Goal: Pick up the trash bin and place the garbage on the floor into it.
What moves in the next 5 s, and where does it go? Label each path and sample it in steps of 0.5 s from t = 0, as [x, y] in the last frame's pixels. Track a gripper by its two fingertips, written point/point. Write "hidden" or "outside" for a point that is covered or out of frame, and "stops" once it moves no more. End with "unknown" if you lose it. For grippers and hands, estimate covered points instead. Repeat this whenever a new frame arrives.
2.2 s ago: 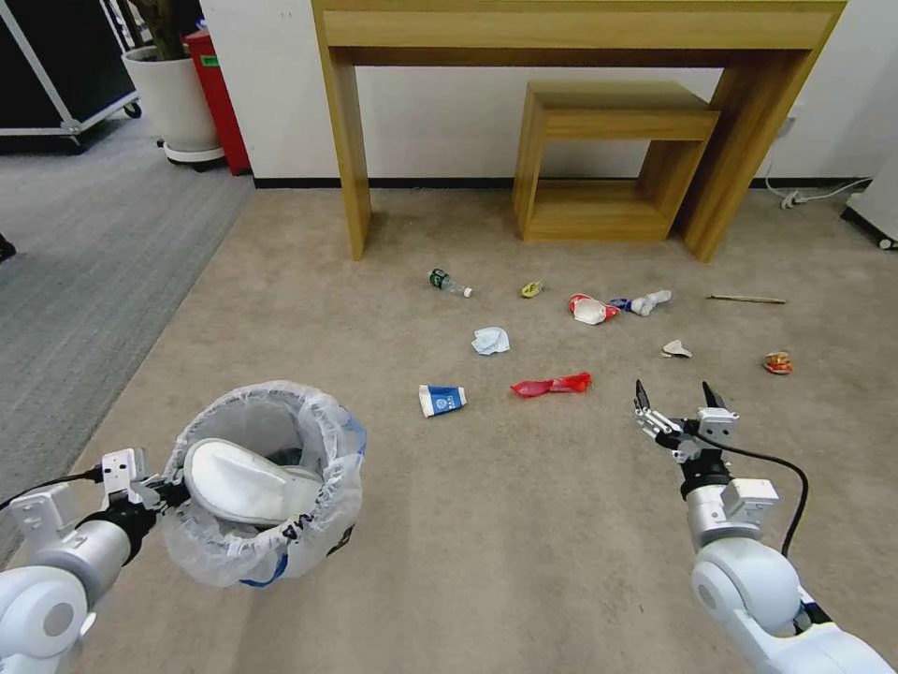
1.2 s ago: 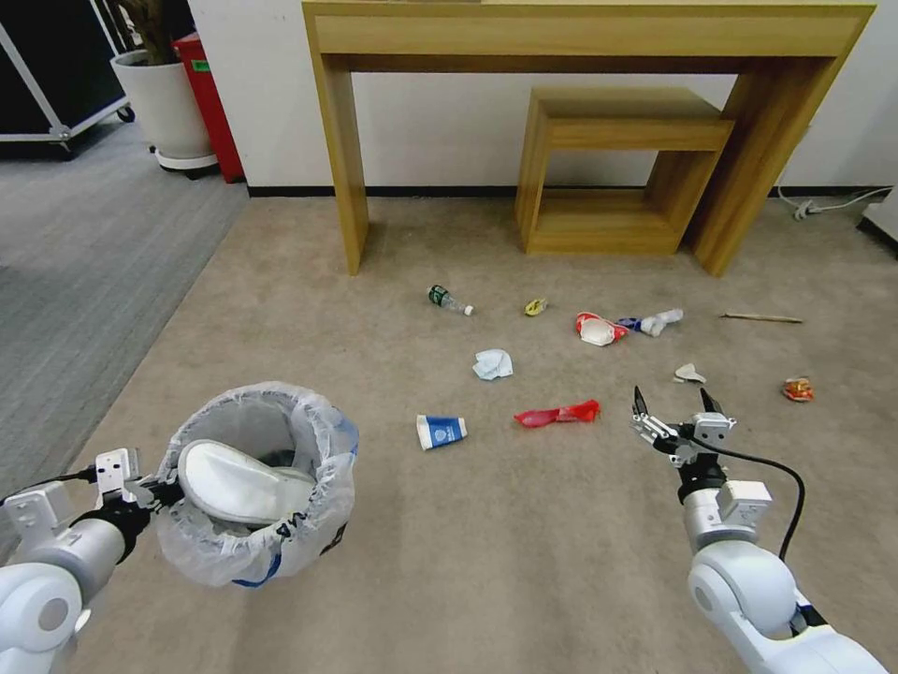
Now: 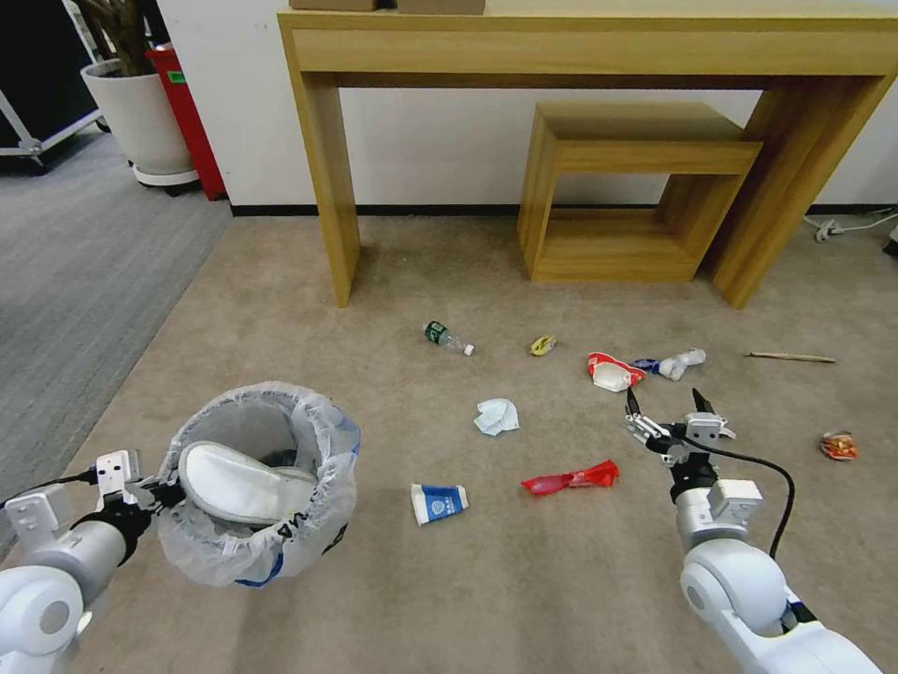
trash bin with plastic liner: [260, 483] [261, 485] [266, 488] [272, 493] [268, 501] [260, 504] [258, 505] [258, 507] [258, 508] [262, 504] [268, 498]
blue and white paper cup: [438, 504] [438, 504] [438, 504] [438, 504] [438, 504] [438, 504] [442, 498] [446, 491] [451, 483] [399, 412] [308, 409]
robot's left gripper: [194, 461]/[195, 460] [194, 461]/[195, 461] [199, 468]/[200, 468] [208, 479]/[209, 479] [200, 489]/[201, 488] [192, 492]/[193, 491] [186, 495]/[187, 495] [188, 499]/[189, 498] [192, 496]/[193, 496] [192, 491]/[193, 491] [199, 482]/[200, 482]
robot's right gripper: [696, 392]/[630, 389] [628, 410]/[572, 416] [565, 428]/[525, 461] [510, 444]/[488, 490] [474, 447]/[460, 494] [469, 466]/[456, 511] [431, 480]/[421, 513] [434, 489]/[430, 502] [446, 485]/[446, 485] [422, 390]/[422, 390] [313, 386]/[313, 386]

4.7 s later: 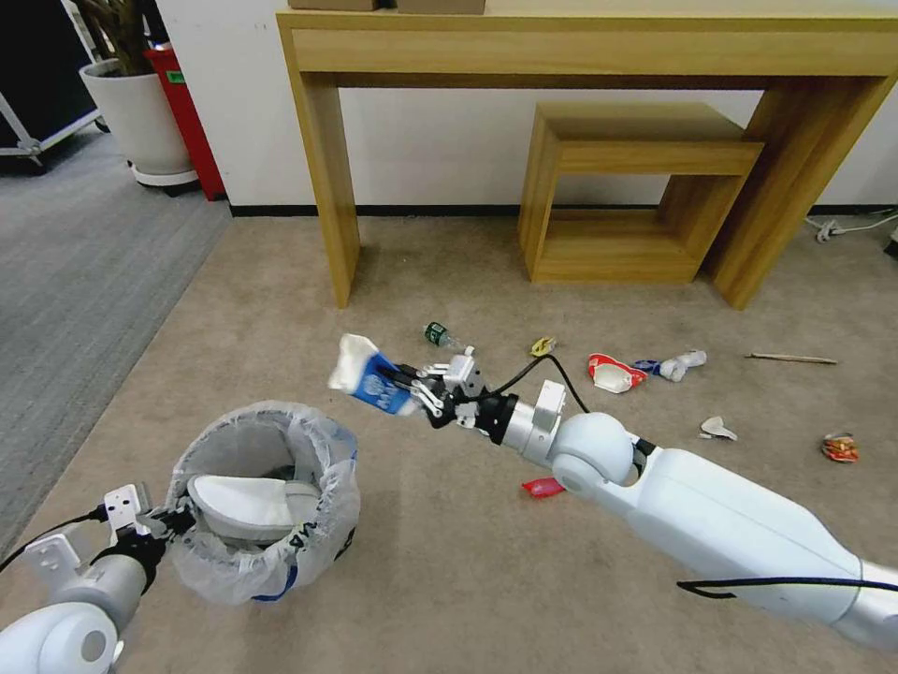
blue and white paper cup: [373, 378] [278, 427] [239, 463] [265, 473] [292, 483] [305, 487] [308, 490] [308, 495] [310, 498] stops
robot's right gripper: [385, 368]/[385, 368] [284, 428]/[283, 428] [245, 450]/[245, 451] [274, 431]/[256, 462] [384, 335]/[334, 367] [566, 350]/[514, 343] [615, 444]/[570, 417] [585, 488]/[546, 460] [593, 492]/[555, 466] [585, 488]/[565, 475] [579, 483]/[579, 483]

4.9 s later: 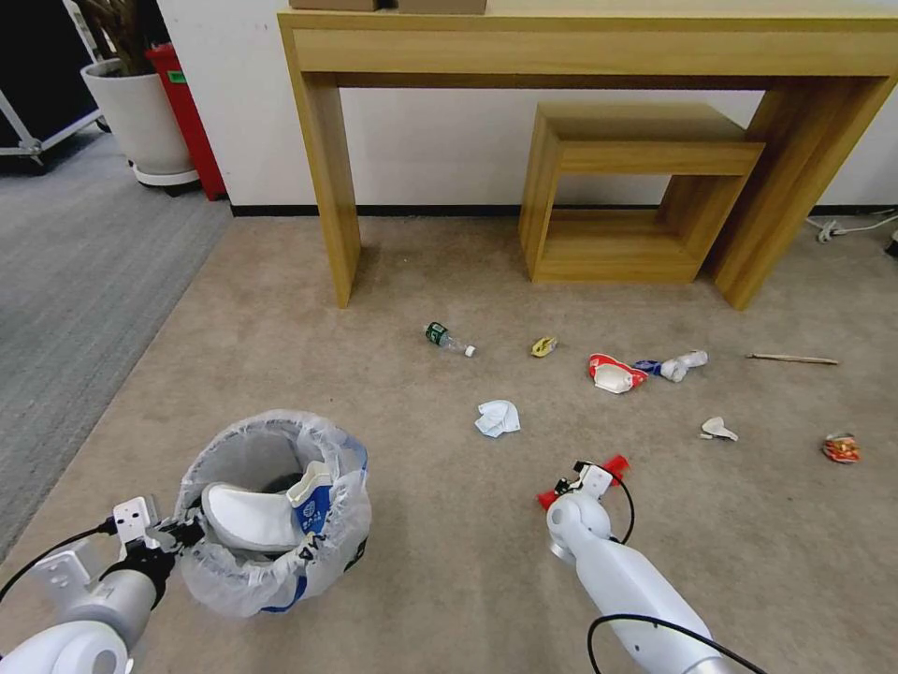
trash bin with plastic liner: [275, 513] [276, 510] [276, 508] [278, 500] [278, 494] [276, 491] [276, 490] [276, 491] [272, 491] [267, 491] [261, 497]
blue and white paper cup: [314, 500] [315, 497] [315, 494] [319, 487] [317, 482] hidden hidden hidden hidden hidden [306, 479]
long red wrapper: [585, 482] [529, 416] [473, 349] [365, 322] [306, 390] [266, 436] [267, 439] [262, 438] [262, 439] [261, 439] [259, 446]
robot's left gripper: [206, 497]/[207, 497] [207, 497]/[208, 496] [207, 492]/[207, 492] [208, 485]/[209, 484] [206, 478]/[207, 477] [207, 475]/[207, 474] [208, 477]/[209, 477] [208, 478]/[209, 477] [205, 478]/[205, 477] [198, 479]/[199, 479] [191, 486]/[191, 486]
robot's right gripper: [579, 485]/[578, 484] [571, 422]/[571, 422] [476, 337]/[476, 337] [332, 339]/[331, 339] [276, 414]/[276, 414] [249, 458]/[249, 458] [267, 466]/[267, 466] [281, 446]/[260, 471] [292, 442]/[245, 499] [302, 453]/[254, 516] [348, 368]/[292, 415]

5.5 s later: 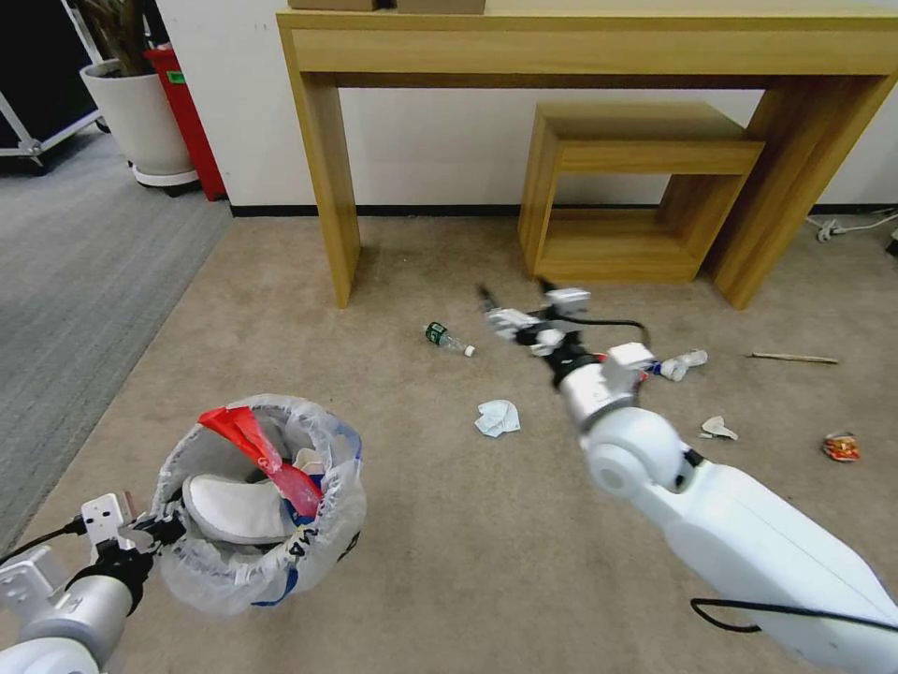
crumpled light blue tissue: [497, 417] [497, 417] [497, 417] [499, 431] [501, 445] [505, 470] [509, 500] [513, 529] [514, 537] stops
robot's left gripper: [186, 487]/[187, 486] [190, 482]/[190, 482] [199, 471]/[200, 471] [200, 470]/[201, 470] [198, 471]/[199, 471] [198, 472]/[199, 472] [200, 473]/[201, 473] [200, 473]/[201, 472] [199, 473]/[200, 473] [199, 479]/[200, 478] [198, 485]/[199, 484]
robot's right gripper: [556, 275]/[498, 280] [686, 311]/[622, 303] [716, 361]/[647, 349] [700, 375]/[630, 366] [693, 373]/[624, 366] [684, 378]/[616, 371] [679, 377]/[612, 371] [674, 378]/[608, 372] [649, 405]/[593, 390] [613, 497]/[560, 480] [563, 548]/[512, 541]

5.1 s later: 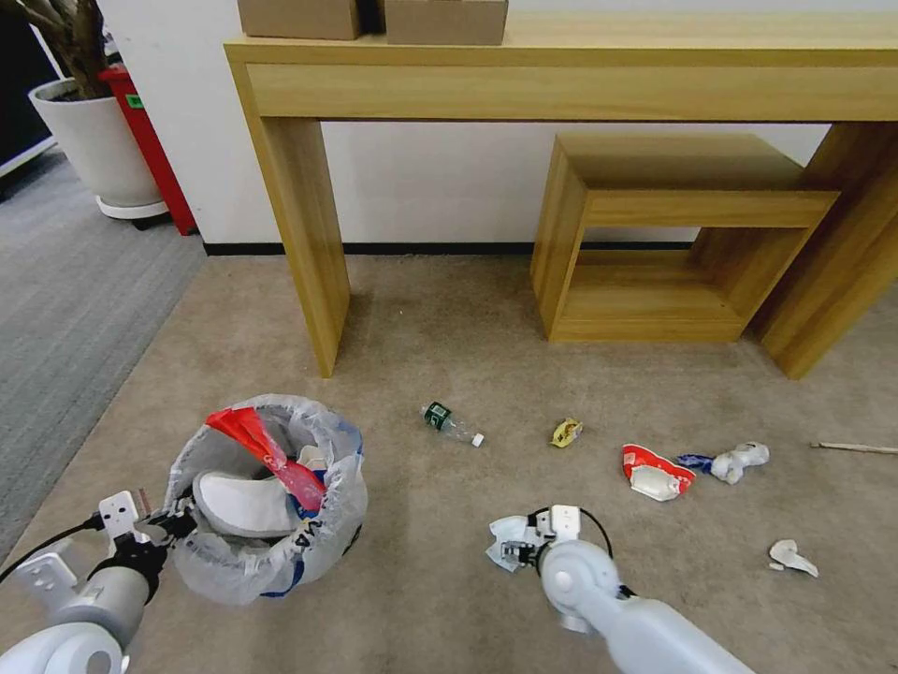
long red wrapper: [267, 454] [269, 453] [271, 452] [274, 451] [273, 451] [275, 451] [274, 446] [270, 441] [269, 441] [274, 437] [286, 436]
crumpled light blue tissue: [514, 542] [514, 541] [515, 539] [516, 538] [521, 484] [445, 390] [322, 382] [275, 452] [264, 469] [265, 473] [275, 472]
robot's right gripper: [556, 551]/[505, 546] [540, 545]/[493, 543] [526, 543]/[504, 543] [515, 542]/[508, 542] [532, 504]/[532, 504] [451, 367]/[451, 367] [286, 411]/[286, 411] [281, 464]/[281, 464] [245, 484]/[245, 484] [272, 477]/[272, 477] [287, 456]/[262, 473]

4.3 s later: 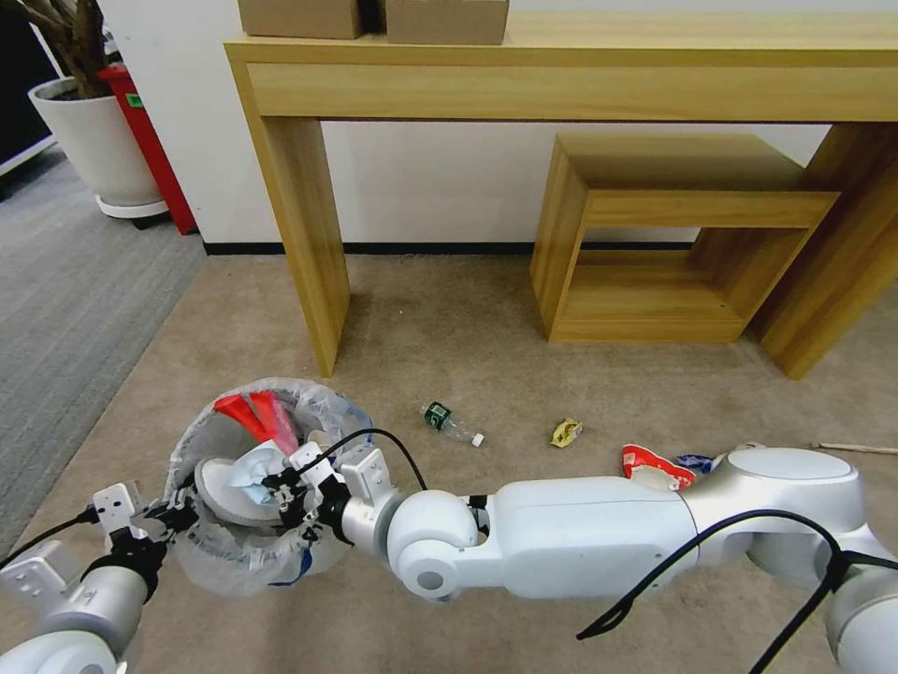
long red wrapper: [269, 438] [281, 436] [293, 435] [301, 439] [298, 445] [294, 447] [299, 448] [307, 449] [313, 450] stops
crumpled light blue tissue: [261, 473] [271, 472] [281, 471] [286, 482] [285, 498] [283, 503] [286, 504] [293, 502] [298, 501] stops
robot's right gripper: [264, 478]/[264, 479] [277, 468]/[264, 477] [308, 450]/[263, 481] [310, 453]/[248, 500] [306, 431]/[244, 478] [355, 321]/[293, 343] [542, 245]/[487, 242] [680, 286]/[620, 279] [702, 338]/[635, 335] [704, 356]/[635, 352] [689, 364]/[622, 361]

